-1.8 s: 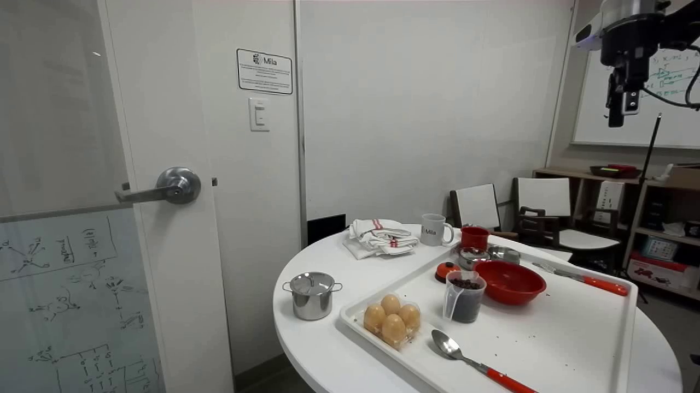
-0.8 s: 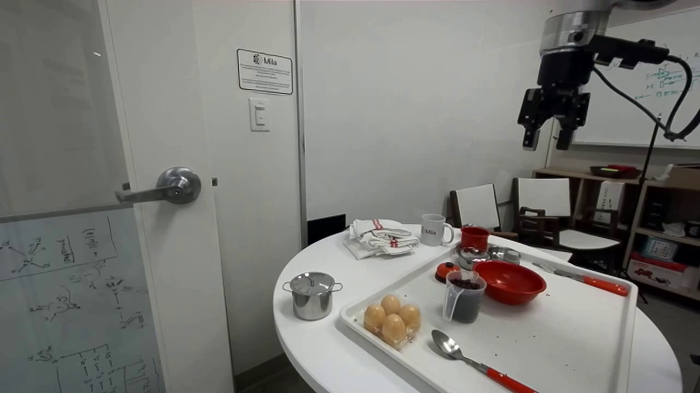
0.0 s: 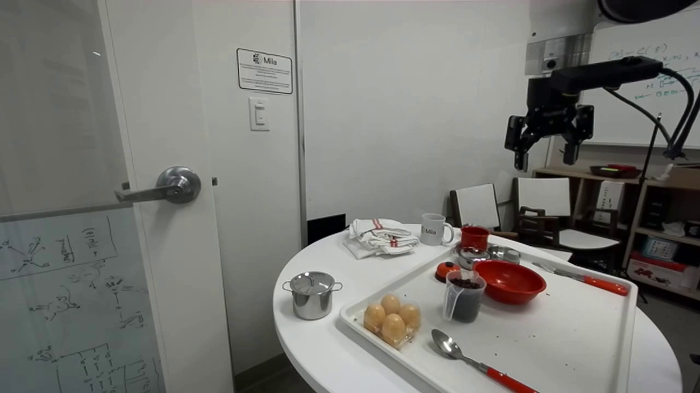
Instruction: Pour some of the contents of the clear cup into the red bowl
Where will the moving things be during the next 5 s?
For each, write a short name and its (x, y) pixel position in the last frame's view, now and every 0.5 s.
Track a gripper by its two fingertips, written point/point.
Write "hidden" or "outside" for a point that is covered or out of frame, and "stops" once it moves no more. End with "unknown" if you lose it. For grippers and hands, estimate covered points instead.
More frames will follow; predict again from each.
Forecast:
gripper: (565, 164)/(522, 171) (569, 198)/(514, 204) (555, 216)/(499, 220) (552, 229)/(497, 233) (526, 245)/(475, 247) (498, 262)/(452, 265) (488, 272)/(445, 276) (489, 283)/(447, 287) (471, 285)/(431, 283) (471, 288)/(433, 282) (473, 295)/(435, 290)

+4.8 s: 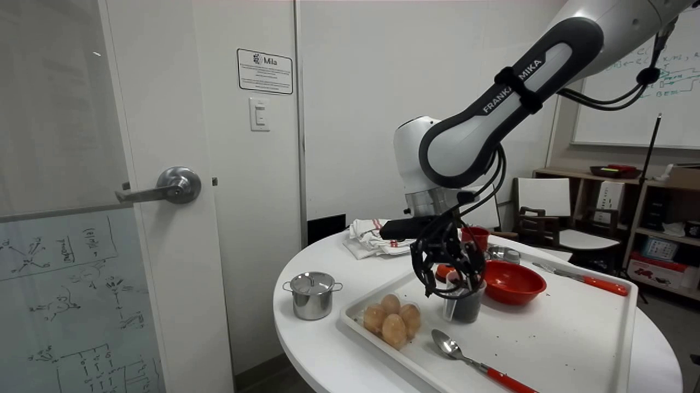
clear plastic cup with dark contents: (464, 297) (464, 297) (465, 296) (466, 293) (463, 280) (466, 269) (479, 264) (491, 260) (492, 257) (491, 254) (490, 250)
gripper: (473, 293)/(434, 288) (467, 297)/(439, 293) (461, 299)/(450, 297) (463, 296)/(452, 294) (461, 283)/(450, 281) (462, 261)/(451, 259) (480, 243)/(468, 243) (501, 245)/(487, 246) (504, 253)/(490, 254) (499, 246)/(486, 247) (498, 229)/(485, 230)

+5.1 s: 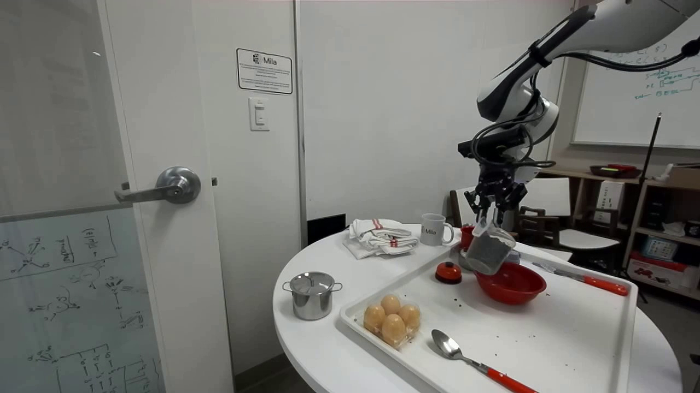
clear plastic cup with dark contents: (490, 250) (491, 247) (497, 239) (501, 234) (503, 233) (504, 232) (505, 230) (507, 230) (507, 237) (499, 243) (485, 251)
gripper: (498, 228)/(485, 229) (501, 224)/(488, 225) (510, 215)/(497, 216) (515, 211)/(502, 212) (518, 210)/(504, 210) (520, 208)/(506, 209) (522, 207)/(508, 207) (525, 205)/(511, 205) (522, 212)/(508, 212) (511, 218)/(497, 220) (486, 232)/(473, 234)

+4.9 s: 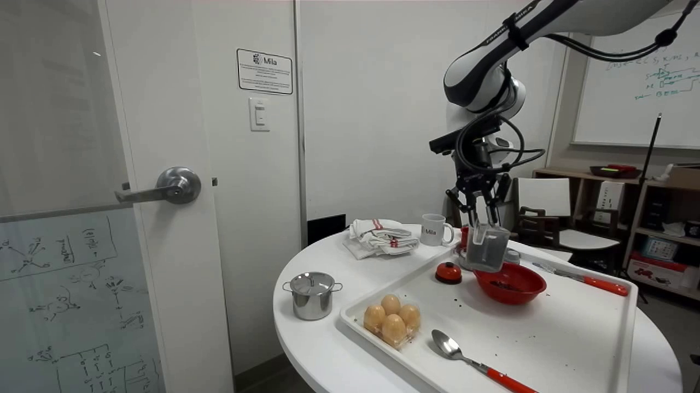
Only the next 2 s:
clear plastic cup with dark contents: (487, 248) (479, 260) (479, 279) (479, 296) (477, 300)
gripper: (494, 227)/(481, 230) (474, 245)/(462, 246) (477, 270)/(465, 271) (475, 288)/(464, 289) (476, 287)/(452, 288)

